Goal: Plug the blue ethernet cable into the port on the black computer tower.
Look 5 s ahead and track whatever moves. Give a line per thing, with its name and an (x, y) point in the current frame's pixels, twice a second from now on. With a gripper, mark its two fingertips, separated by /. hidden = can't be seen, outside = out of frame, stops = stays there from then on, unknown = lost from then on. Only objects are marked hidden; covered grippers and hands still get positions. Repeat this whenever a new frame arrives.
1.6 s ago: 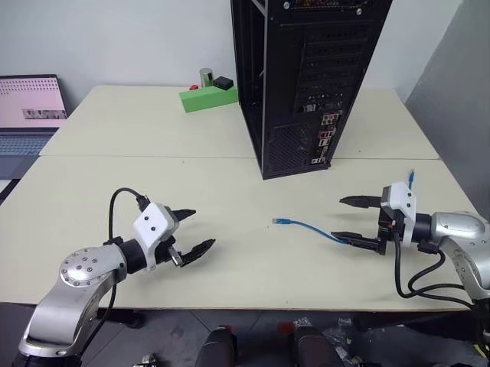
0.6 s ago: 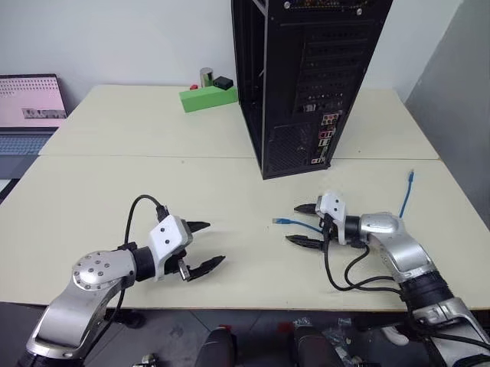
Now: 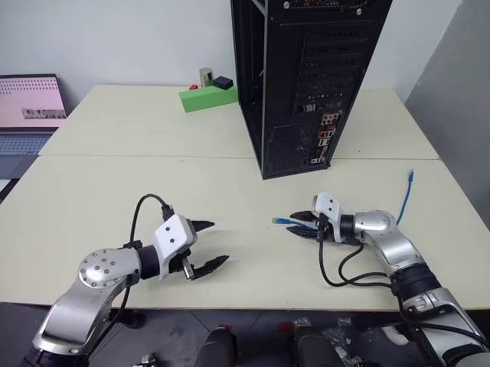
blue ethernet cable: (356, 223) (348, 226) (339, 229) (340, 229) (340, 228) (341, 228) (342, 228) (342, 227) (342, 227) (351, 222) (362, 213)
left gripper: (215, 223)/(230, 256) (233, 220)/(244, 252) (250, 216)/(258, 248) (254, 222)/(258, 243) (257, 224)/(259, 237) (260, 224)/(260, 232) (263, 220)/(261, 228) (263, 218)/(261, 225) (264, 215)/(261, 222) (258, 201)/(262, 222) (255, 182)/(270, 210)
right gripper: (289, 216)/(286, 229) (279, 223)/(278, 232) (269, 230)/(270, 236) (275, 225)/(276, 236) (283, 219)/(283, 235) (289, 210)/(288, 234) (285, 211)/(282, 231) (279, 215)/(277, 228) (273, 219)/(271, 226) (290, 207)/(288, 213) (310, 186)/(308, 191)

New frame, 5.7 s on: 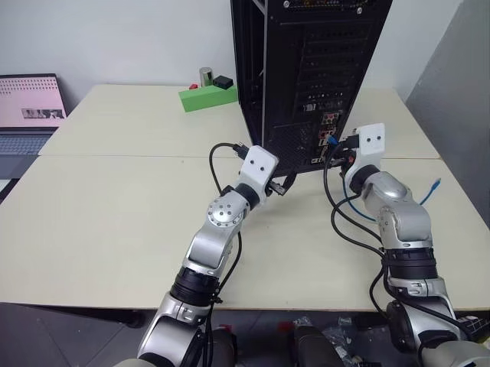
blue ethernet cable: (376, 193) (375, 192) (374, 192) (373, 191) (373, 191) (373, 191) (372, 191) (370, 190) (367, 188) (367, 187) (372, 190)
right gripper: (336, 142)/(334, 146) (332, 141)/(330, 145) (330, 141)/(328, 144) (329, 139)/(327, 143) (328, 139)/(326, 143) (328, 139)/(326, 142) (328, 137)/(325, 141) (326, 136)/(324, 140) (323, 135)/(321, 139) (322, 135)/(320, 139) (347, 143)/(325, 156)

